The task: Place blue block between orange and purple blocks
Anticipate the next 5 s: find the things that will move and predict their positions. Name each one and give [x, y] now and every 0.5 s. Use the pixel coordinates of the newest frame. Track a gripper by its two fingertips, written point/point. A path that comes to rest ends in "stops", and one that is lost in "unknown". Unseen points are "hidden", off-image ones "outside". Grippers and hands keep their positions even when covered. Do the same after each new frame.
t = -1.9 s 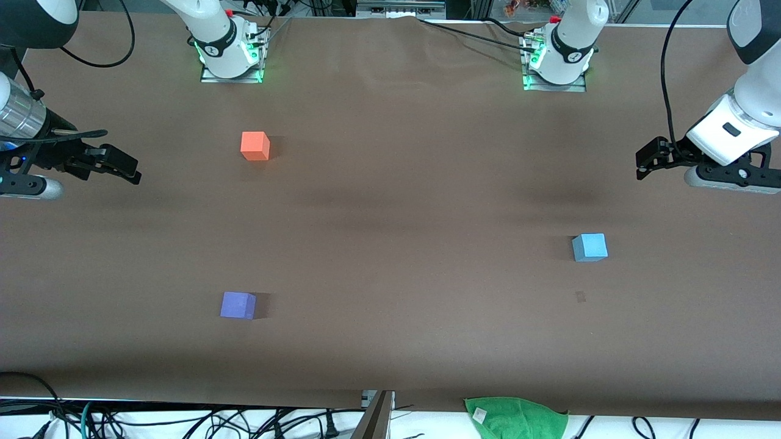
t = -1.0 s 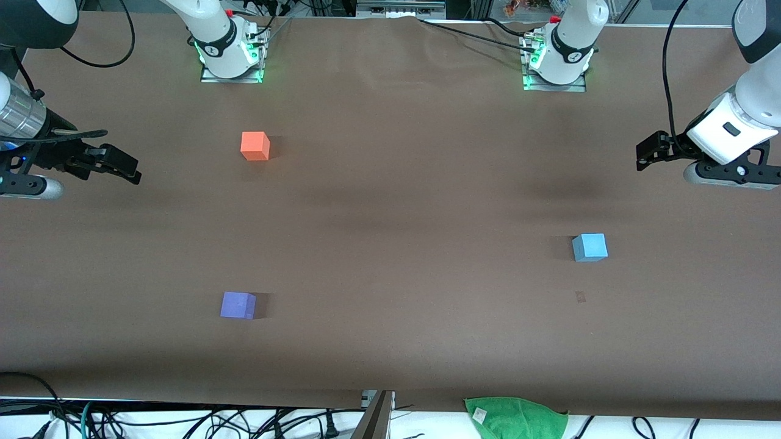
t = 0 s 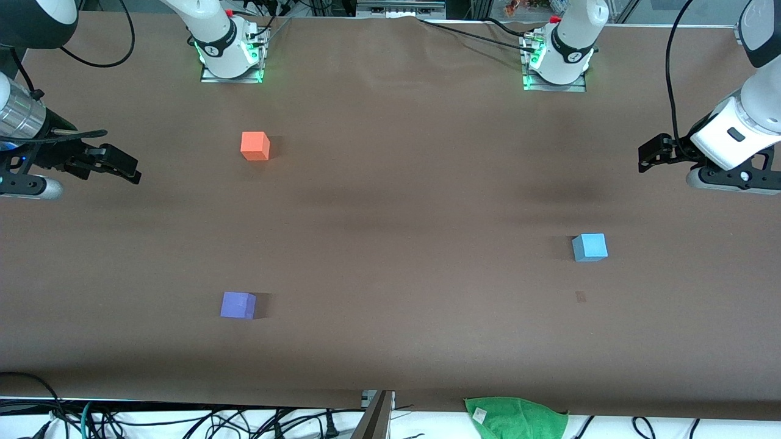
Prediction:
light blue block: [589, 248] [589, 248] [589, 248] [589, 248] [589, 248] [589, 248] [597, 243] [510, 231] [432, 222] [416, 221] [404, 221]
robot's left gripper: [641, 167]/[689, 172] [641, 167]/[688, 171] [633, 184]/[679, 189] [599, 241]/[637, 244] [576, 248]/[608, 251] [575, 253]/[595, 255] [588, 246]/[609, 248] [508, 223]/[530, 225] [410, 222]/[429, 222] [394, 219]/[413, 219] [385, 220]/[417, 221]

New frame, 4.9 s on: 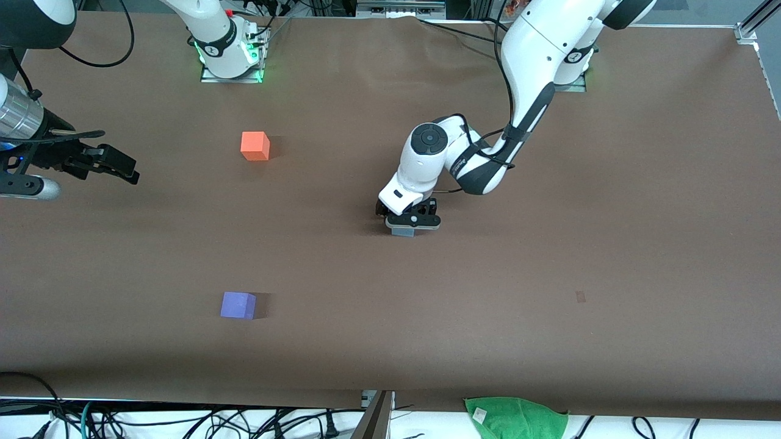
light blue block: [404, 221] [404, 221] [404, 221] [404, 221] [404, 221] [404, 221] [404, 221] [405, 221] [338, 233] [282, 228] [255, 220]
robot's left gripper: [386, 217]/[416, 219] [406, 220]/[443, 218] [464, 211]/[507, 211] [511, 186]/[557, 186] [592, 171]/[644, 176] [638, 145]/[686, 151] [649, 147]/[697, 153] [650, 147]/[698, 152] [661, 144]/[708, 146] [641, 144]/[688, 148] [638, 148]/[684, 152]
robot's right gripper: [89, 175]/[135, 179] [91, 177]/[137, 181] [143, 199]/[185, 201] [242, 207]/[281, 205] [330, 210]/[365, 216] [378, 211]/[409, 217] [393, 217]/[423, 223] [399, 216]/[417, 220] [342, 225]/[361, 229] [258, 223]/[278, 223] [248, 215]/[267, 215]

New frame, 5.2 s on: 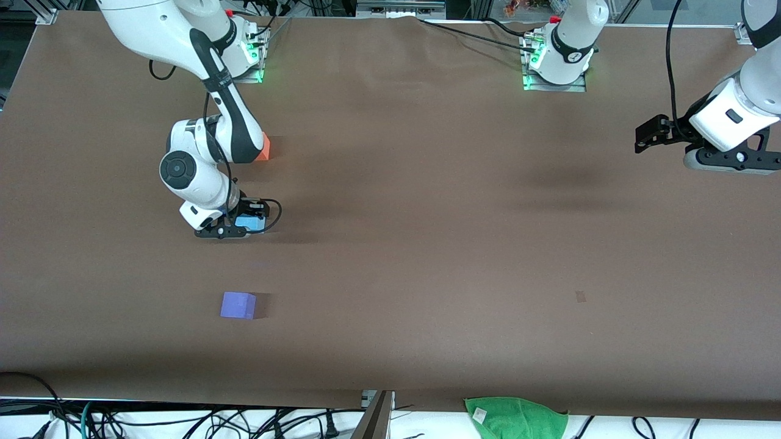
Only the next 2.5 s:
robot's right gripper: [243, 216]/[261, 216] [234, 220]/[265, 220] [207, 214]/[243, 212] [135, 160]/[177, 157] [94, 146]/[140, 141] unknown

